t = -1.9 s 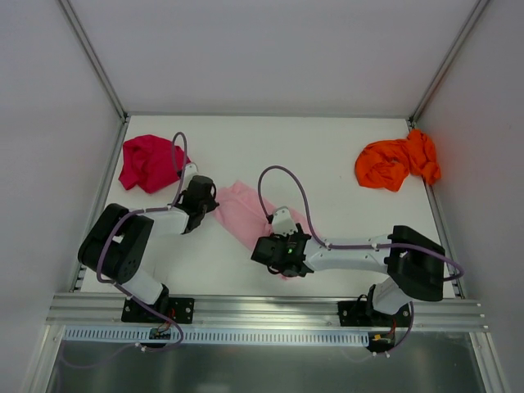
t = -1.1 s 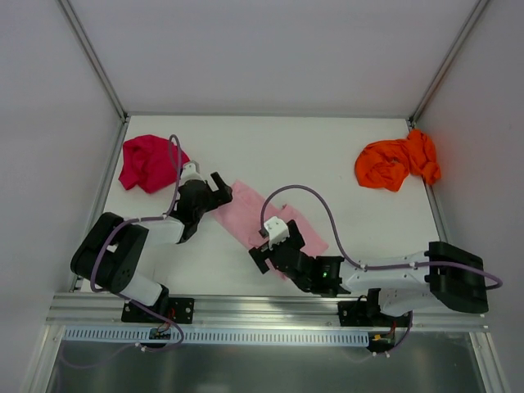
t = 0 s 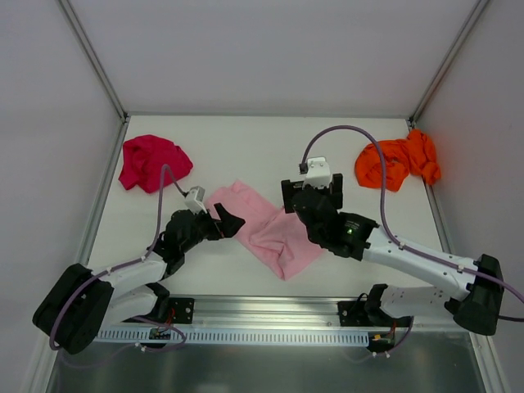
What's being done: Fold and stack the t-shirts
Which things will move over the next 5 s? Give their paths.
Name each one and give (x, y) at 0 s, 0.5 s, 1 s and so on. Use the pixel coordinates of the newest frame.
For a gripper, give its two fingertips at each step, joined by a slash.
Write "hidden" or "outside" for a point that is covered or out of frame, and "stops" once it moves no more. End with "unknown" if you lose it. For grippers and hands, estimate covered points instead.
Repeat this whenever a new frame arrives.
pink t-shirt: (269, 229) (270, 226) (277, 215) (278, 214) (278, 214) (282, 211) stops
left gripper: (218, 204)/(245, 221) (231, 190)/(252, 212) (247, 160)/(267, 183) (232, 185)/(257, 208) (234, 209)/(258, 234) (249, 204)/(279, 230) (243, 216)/(271, 245) (250, 215)/(278, 243) (254, 217)/(281, 244) (258, 221)/(279, 245) (264, 224)/(275, 237)
right gripper: (288, 212)/(338, 208) (287, 227)/(334, 219) (295, 230)/(341, 223) (293, 232)/(339, 224) (297, 224)/(345, 218) (300, 222)/(348, 216) (300, 220)/(348, 215) (301, 219)/(350, 214) (303, 218)/(351, 213) (305, 217)/(354, 213) (307, 218)/(356, 214)

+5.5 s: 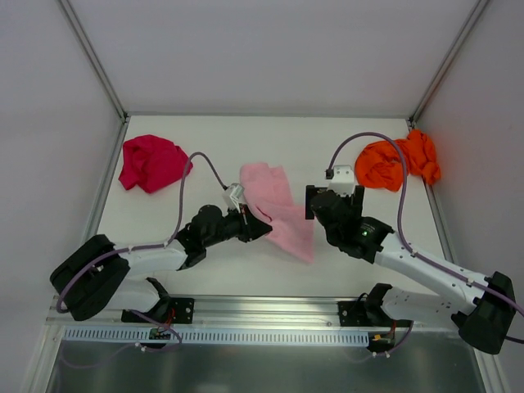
pink t-shirt: (279, 209) (264, 210) (257, 205) (249, 209) stops
left gripper: (270, 227)/(272, 229) (252, 222)/(254, 224) (245, 212)/(246, 214) (219, 202)/(245, 218) (215, 222)/(235, 241) (217, 228)/(239, 243) (234, 243)/(253, 257) (238, 245)/(252, 256) (234, 247)/(250, 253) (210, 255)/(243, 257) (191, 260)/(234, 256)
right gripper: (309, 219)/(358, 215) (305, 220)/(351, 215) (300, 223)/(346, 216) (296, 224)/(339, 215) (286, 229)/(326, 216) (282, 228)/(320, 214) (285, 222)/(325, 208) (297, 208)/(342, 197) (302, 209)/(348, 198) stops

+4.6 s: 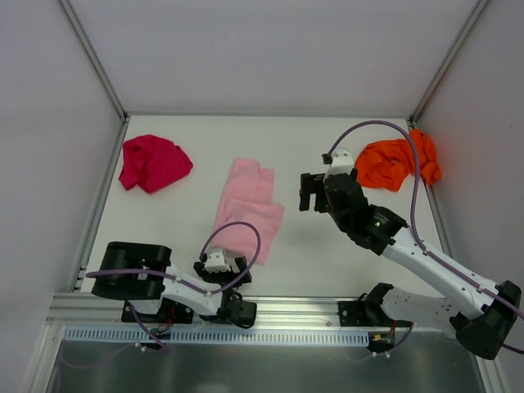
left gripper: (203, 256)/(242, 258) (189, 259)/(233, 255) (182, 252)/(223, 248) (188, 231)/(213, 233) (172, 198)/(198, 214) (160, 189)/(189, 207) (165, 196)/(192, 207) (205, 209)/(232, 223) (210, 220)/(238, 232) (204, 223)/(227, 236) (207, 226)/(230, 239)
right gripper: (303, 210)/(349, 199) (303, 212)/(348, 200) (302, 214)/(346, 203) (299, 217)/(343, 204) (298, 218)/(342, 205) (295, 221)/(337, 207) (288, 224)/(328, 209) (287, 222)/(327, 207) stops

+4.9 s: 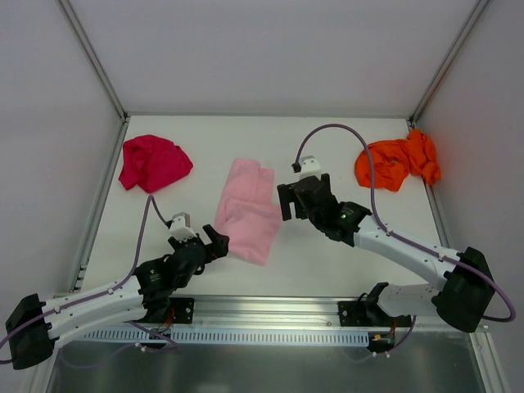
pink t-shirt: (248, 212) (248, 212) (248, 212) (247, 213) (246, 215) (244, 216) (242, 216) (241, 213) (240, 206) (240, 198) (243, 187)
left gripper: (206, 225)/(228, 238) (210, 228)/(236, 241) (210, 231)/(235, 244) (211, 235)/(229, 246) (218, 241)/(225, 246) (220, 243)/(221, 246) (220, 240)/(221, 243) (223, 230)/(224, 233) (223, 213)/(224, 215) (224, 193)/(225, 196) (233, 171)/(234, 174)
right gripper: (287, 219)/(326, 204) (284, 219)/(324, 202) (282, 217)/(321, 201) (278, 216)/(315, 199) (269, 216)/(301, 200) (256, 219)/(283, 204) (256, 228)/(281, 213) (262, 236)/(285, 220) (270, 244)/(293, 228) (277, 251)/(302, 234) (282, 251)/(307, 234)

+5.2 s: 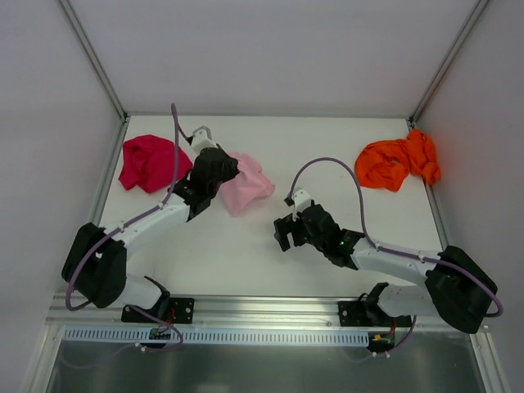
left gripper: (237, 160)/(238, 164) (231, 113)/(249, 141) (236, 119)/(253, 146) (244, 132)/(259, 158) (245, 133)/(260, 159) (229, 139)/(250, 161) (213, 168)/(236, 187) (211, 184)/(237, 199) (212, 181)/(243, 192) (210, 181)/(244, 189) (208, 183)/(242, 192)
right gripper: (285, 251)/(310, 234) (290, 252)/(317, 237) (289, 253)/(316, 238) (289, 254)/(316, 238) (289, 254)/(316, 238) (288, 256)/(315, 240) (284, 257)/(309, 241) (279, 254)/(305, 237) (276, 244)/(303, 228) (273, 220)/(302, 204) (265, 179)/(293, 166)

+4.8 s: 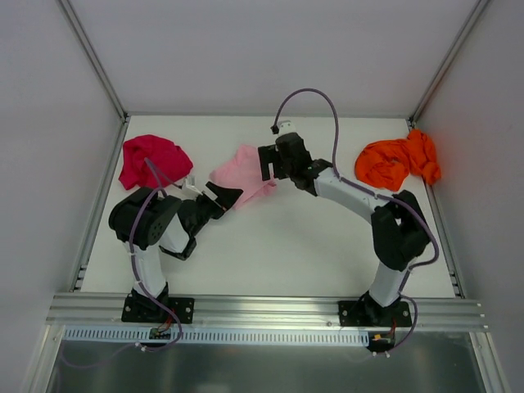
pink t-shirt: (243, 176) (243, 176) (243, 176) (249, 171) (250, 171) (249, 169) (241, 159) (221, 158) (200, 156) (189, 154) (177, 157)
left gripper: (209, 183)/(242, 191) (207, 184)/(242, 193) (206, 184)/(238, 194) (216, 169)/(248, 181) (220, 178)/(246, 192) (241, 187)/(243, 189) (226, 159)/(227, 161) (206, 154)/(206, 156) (187, 147)/(187, 149) (176, 138)/(177, 140) (161, 150)/(161, 153)
right gripper: (265, 180)/(296, 167) (264, 178)/(291, 165) (264, 182)/(289, 168) (277, 175)/(311, 162) (282, 181)/(315, 168) (284, 182)/(318, 170) (286, 194)/(318, 181) (290, 205)/(321, 191) (290, 212)/(321, 197) (287, 217)/(317, 202) (287, 221)/(316, 206)

